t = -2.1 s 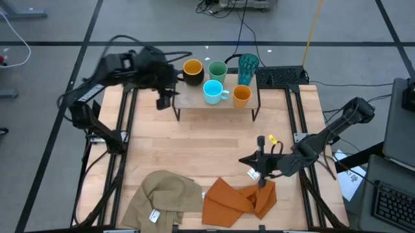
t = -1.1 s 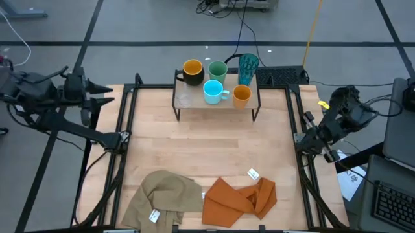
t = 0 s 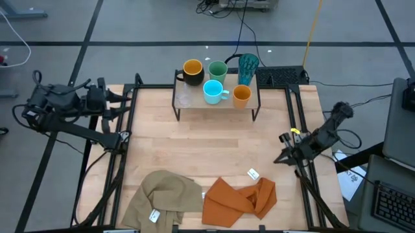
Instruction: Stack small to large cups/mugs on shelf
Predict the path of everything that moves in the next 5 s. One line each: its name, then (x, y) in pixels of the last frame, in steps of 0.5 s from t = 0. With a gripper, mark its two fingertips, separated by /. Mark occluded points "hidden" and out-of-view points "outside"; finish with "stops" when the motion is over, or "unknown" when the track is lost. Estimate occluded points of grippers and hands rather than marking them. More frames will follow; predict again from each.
robot's left gripper: (134, 99)/(135, 107) (134, 100)/(135, 108) (136, 101)/(137, 108) (141, 104)/(142, 111) (142, 105)/(143, 112) (142, 105)/(143, 113) (142, 106)/(142, 114) (146, 109)/(147, 117) (166, 132)/(166, 139) (153, 129)/(153, 136) (156, 135)/(154, 142)
robot's right gripper: (275, 163)/(275, 163) (265, 147)/(265, 147) (263, 150)/(263, 150) (261, 151)/(261, 151) (258, 140)/(258, 140) (258, 133)/(258, 133) stops

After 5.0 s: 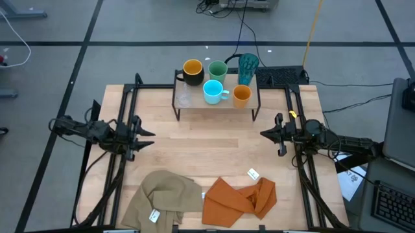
robot's left gripper: (156, 135)/(154, 142) (159, 145)/(157, 152) (162, 138)/(161, 145) (164, 134)/(163, 141) (164, 134)/(163, 140) (164, 134)/(163, 140) (163, 134)/(163, 140) (163, 134)/(163, 140) (163, 130)/(163, 137) (163, 131)/(163, 137) (163, 135)/(163, 135)

